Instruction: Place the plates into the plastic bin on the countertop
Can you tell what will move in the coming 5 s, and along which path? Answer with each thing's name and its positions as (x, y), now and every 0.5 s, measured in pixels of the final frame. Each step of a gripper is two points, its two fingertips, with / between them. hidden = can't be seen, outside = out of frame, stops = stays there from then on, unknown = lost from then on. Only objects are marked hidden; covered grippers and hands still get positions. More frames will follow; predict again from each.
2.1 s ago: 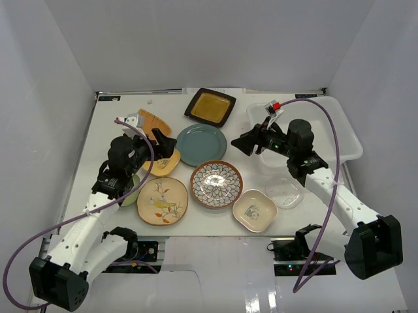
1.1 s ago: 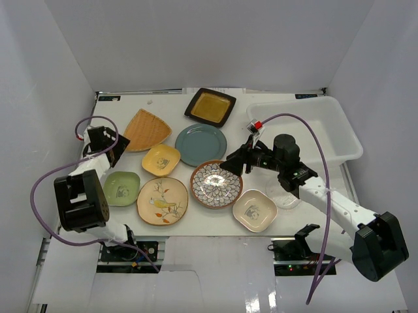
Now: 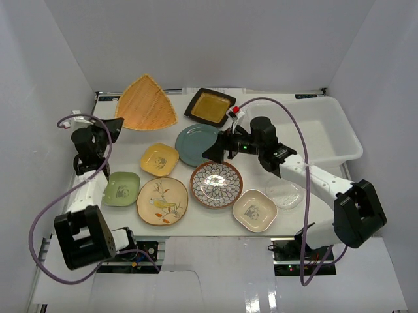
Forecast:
fan-shaped wicker plate: (146, 106) (187, 142) (222, 126) (287, 127) (282, 138) stops
black and amber square plate: (210, 107) (210, 107) (210, 107) (210, 107) (210, 107) (210, 107) (215, 107) (205, 106) (193, 91) (206, 105) (229, 116)
robot's left gripper: (122, 120)/(123, 119) (160, 144)/(160, 143) (162, 142)/(168, 137) (164, 135)/(170, 126) (169, 115)/(178, 106) (178, 116)/(186, 108) (195, 113)/(197, 111) (191, 114)/(191, 114) (173, 98)/(173, 98) (185, 118)/(185, 118) (184, 120)/(188, 115)
robot's right gripper: (202, 154)/(213, 146) (199, 137)/(213, 131) (240, 114)/(241, 115) (303, 129)/(304, 130) (301, 125)/(315, 137) (312, 114)/(328, 127) (287, 115)/(302, 124) (257, 110)/(272, 113) (226, 101)/(239, 101) (221, 107)/(231, 109) (242, 115)/(242, 116)

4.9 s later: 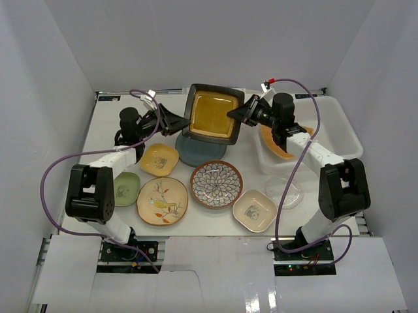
black and amber square plate: (213, 114) (268, 120) (293, 128) (291, 132) (290, 136) stops
teal round plate: (201, 145) (201, 145) (202, 145) (203, 145) (204, 145) (198, 139) (191, 135) (189, 126) (192, 119) (199, 119) (279, 105)
robot's left gripper: (188, 123)/(190, 121) (175, 112)/(184, 107) (176, 133)/(188, 128) (178, 141)/(188, 136) (184, 141)/(186, 140) (176, 132)/(177, 132) (169, 126)/(170, 126) (168, 123)/(168, 122) (167, 112)/(167, 112) (171, 121)/(171, 114) (190, 147)/(201, 142)
robot's right gripper: (229, 113)/(230, 113) (306, 113)/(307, 114) (305, 132)/(306, 134) (301, 119)/(315, 130) (311, 113)/(328, 123) (228, 117)/(242, 115) (202, 128)/(216, 126) (200, 131)/(215, 131) (209, 119)/(221, 123) (216, 118)/(217, 118) (299, 108)/(299, 109)

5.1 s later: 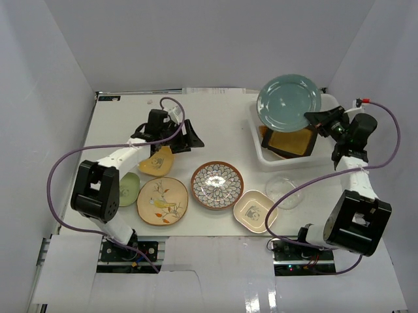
teal round plate: (289, 103) (291, 136) stops
brown-rimmed petal pattern plate: (217, 185) (217, 185) (217, 185) (216, 170) (214, 150) (216, 140) (270, 117) (283, 127) (289, 132) stops
robot's left gripper: (191, 149)/(203, 145) (191, 169)/(205, 168) (194, 174)/(204, 173) (201, 169)/(201, 169) (184, 142)/(184, 142) (190, 137)/(192, 137) (185, 142)/(197, 144) (188, 160)/(201, 164) (187, 161)/(201, 166) (186, 160)/(200, 165) (166, 137)/(184, 141)
robot's right gripper: (305, 113)/(305, 114) (307, 143)/(308, 144) (309, 130)/(322, 143) (292, 123)/(308, 132) (232, 132)/(247, 129) (234, 137)/(234, 137) (295, 121)/(296, 121) (304, 136)/(305, 137) (302, 137)/(308, 142) (310, 128)/(327, 139) (216, 140)/(230, 137)

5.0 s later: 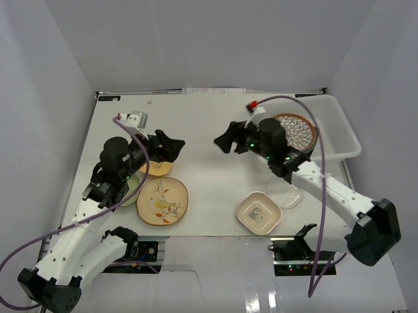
beige round bird plate: (163, 202) (163, 202) (173, 209) (254, 114) (292, 130) stops
cream square panda dish: (259, 213) (259, 213) (259, 213) (259, 213) (259, 213) (259, 213) (259, 213) (247, 210) (245, 188) (247, 153) (249, 116)
clear glass plate: (285, 192) (285, 192) (285, 192) (285, 192) (285, 192) (285, 192) (285, 192) (285, 192) (285, 191) (279, 173) (273, 154)
robot's left gripper: (165, 137)/(184, 141) (150, 137)/(171, 137) (150, 137)/(171, 138) (158, 137)/(177, 141) (192, 159)/(205, 162) (224, 198)/(239, 203) (237, 200)/(247, 205) (230, 204)/(230, 204) (227, 183)/(227, 183) (213, 160)/(213, 160) (208, 113)/(208, 113)
robot's right gripper: (215, 140)/(230, 137) (183, 194)/(190, 193) (191, 198)/(191, 198) (276, 117)/(277, 117) (310, 139)/(310, 139) (306, 127)/(318, 141) (294, 145)/(307, 155) (293, 177)/(305, 188) (300, 193)/(305, 200) (278, 202)/(279, 202) (268, 171)/(269, 171)

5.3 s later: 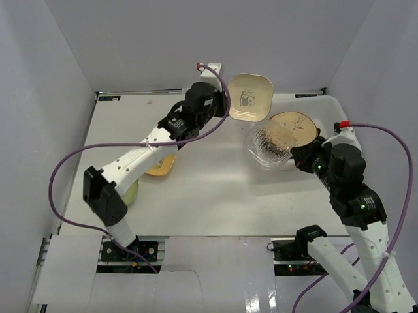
cream square panda dish: (250, 97) (268, 108) (284, 127) stops
clear glass plate: (270, 145) (300, 120) (312, 109) (299, 125) (290, 126) stops
yellow square panda dish: (156, 160) (156, 160) (156, 160) (156, 160) (156, 160) (156, 160) (154, 159) (152, 159) (153, 153) (152, 139) (145, 113)
robot's left gripper: (228, 99)/(228, 99) (250, 105)/(250, 105) (271, 127)/(271, 127) (266, 122)/(278, 125) (205, 118)/(219, 116) (137, 144)/(153, 136) (137, 160)/(153, 155) (135, 157)/(148, 153) (130, 160)/(146, 156) (136, 147)/(136, 147) (128, 122)/(128, 122)
robot's right gripper: (292, 149)/(292, 149) (326, 128)/(327, 128) (339, 117)/(340, 117) (319, 130)/(319, 130) (301, 128)/(308, 134) (253, 123)/(270, 127) (197, 164)/(213, 159) (178, 185)/(194, 177) (172, 185)/(187, 177) (167, 187)/(182, 179) (137, 186)/(152, 181)

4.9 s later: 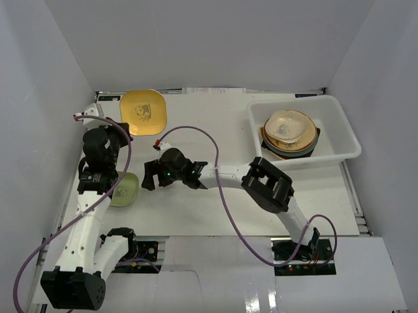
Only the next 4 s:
yellow square panda dish: (143, 112) (150, 114) (186, 113) (241, 117) (272, 114) (284, 116) (287, 125) stops
green square panda dish: (120, 189) (122, 192) (207, 148) (289, 113) (288, 126) stops
robot's left gripper: (127, 124)/(127, 124) (133, 123)/(133, 123) (158, 113)/(158, 113) (227, 120)/(227, 120) (252, 113)/(252, 113) (270, 118)/(270, 118) (263, 116)/(282, 116) (225, 112)/(245, 118) (156, 140)/(177, 146)
robot's right gripper: (142, 185)/(158, 179) (136, 182)/(136, 182) (236, 109)/(236, 109) (309, 124)/(310, 124) (308, 115)/(324, 125) (311, 108)/(328, 119) (302, 112)/(318, 122) (283, 114)/(296, 114) (277, 122)/(289, 115)

